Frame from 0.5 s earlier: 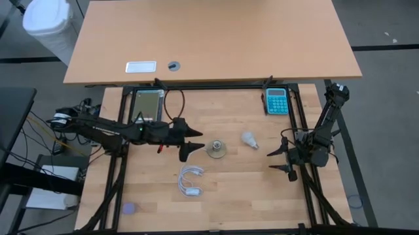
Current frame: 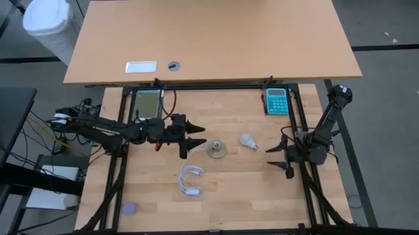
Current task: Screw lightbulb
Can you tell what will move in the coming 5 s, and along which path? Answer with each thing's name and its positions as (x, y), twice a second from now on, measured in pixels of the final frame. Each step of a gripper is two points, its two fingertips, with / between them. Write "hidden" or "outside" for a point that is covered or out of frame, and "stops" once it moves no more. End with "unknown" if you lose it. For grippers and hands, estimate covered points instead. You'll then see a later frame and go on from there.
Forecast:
robot's left gripper: (204, 129)/(206, 139) (197, 125)/(197, 136) (185, 131)/(185, 141) (176, 135)/(176, 145) (170, 135)/(169, 144) (162, 129)/(159, 139) stops
robot's right gripper: (267, 162)/(266, 152) (262, 142)/(264, 133) (266, 117)/(272, 111) (273, 106)/(279, 103) (276, 102)/(283, 99) (276, 102)/(283, 100) (275, 103)/(282, 100) (275, 103)/(282, 100) (275, 103)/(281, 101) (267, 147)/(264, 136) (269, 156)/(264, 146)

